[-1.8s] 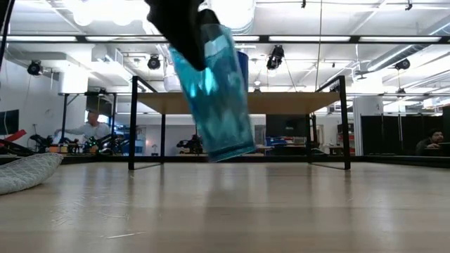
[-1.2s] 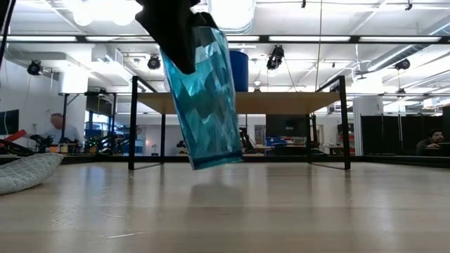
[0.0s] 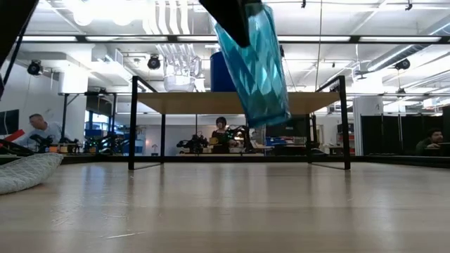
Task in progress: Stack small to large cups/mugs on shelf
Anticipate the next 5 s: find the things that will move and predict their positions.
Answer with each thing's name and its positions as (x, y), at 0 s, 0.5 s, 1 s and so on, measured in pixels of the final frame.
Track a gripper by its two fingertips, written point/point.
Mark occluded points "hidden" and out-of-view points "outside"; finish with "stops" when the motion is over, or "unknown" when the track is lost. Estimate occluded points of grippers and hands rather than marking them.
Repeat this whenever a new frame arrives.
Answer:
teal faceted plastic tumbler: (256, 66) (281, 76) (276, 84) (252, 103) (248, 108) (246, 112) stops
robot's left gripper: (248, 43)/(248, 43) (277, 53)/(277, 53) (270, 56)/(270, 56) (249, 78)/(249, 78) (245, 82)/(245, 82) (242, 89)/(242, 89) (250, 92)/(249, 90) (261, 71)/(259, 64) outside outside outside
robot's right gripper: outside outside outside outside outside outside outside outside outside (328, 4)/(322, 15) (276, 23)/(264, 29)

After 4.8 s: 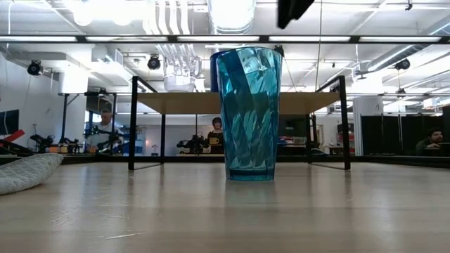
teal faceted plastic tumbler: (250, 112) (250, 112) (249, 113) (254, 112) (261, 67) (281, 36) (296, 35) (295, 46) (292, 55) (288, 57) (288, 52)
robot's right gripper: (295, 19)/(283, 27) (267, 44)/(256, 49) (271, 47)/(264, 51) (265, 58)/(265, 59) (279, 14)/(278, 14) outside outside (300, 14)/(300, 14) (301, 18)/(301, 18) (297, 26)/(297, 26) (295, 15)/(295, 15)

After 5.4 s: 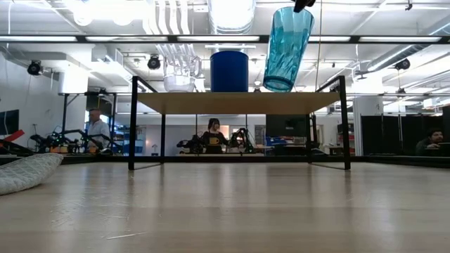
robot's left gripper: outside outside (256, 18)/(257, 18) (251, 39)/(252, 39) (264, 36)/(264, 36) (272, 43)/(272, 43) (271, 47)/(271, 47) (271, 48)/(271, 48) (273, 51)/(273, 51) (270, 46)/(270, 46) outside
robot's right gripper: (296, 12)/(296, 12) (296, 13)/(296, 13) (296, 13)/(296, 13) (297, 10)/(297, 10) (299, 9)/(299, 9) (300, 11)/(300, 11) (302, 18)/(301, 18) (298, 19)/(298, 19) (292, 17)/(292, 19) (287, 12)/(286, 15) outside

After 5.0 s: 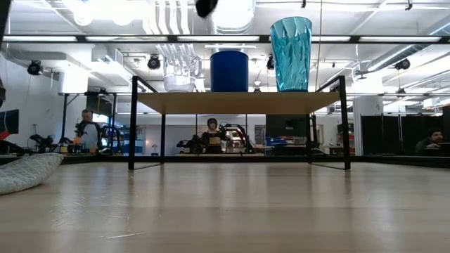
robot's left gripper: outside outside outside outside outside outside outside (110, 24)/(110, 24) (114, 40)/(114, 40) (116, 49)/(116, 49) (116, 49)/(116, 49)
robot's right gripper: outside outside outside outside outside outside outside (373, 15)/(370, 19) (362, 34)/(359, 38) stops

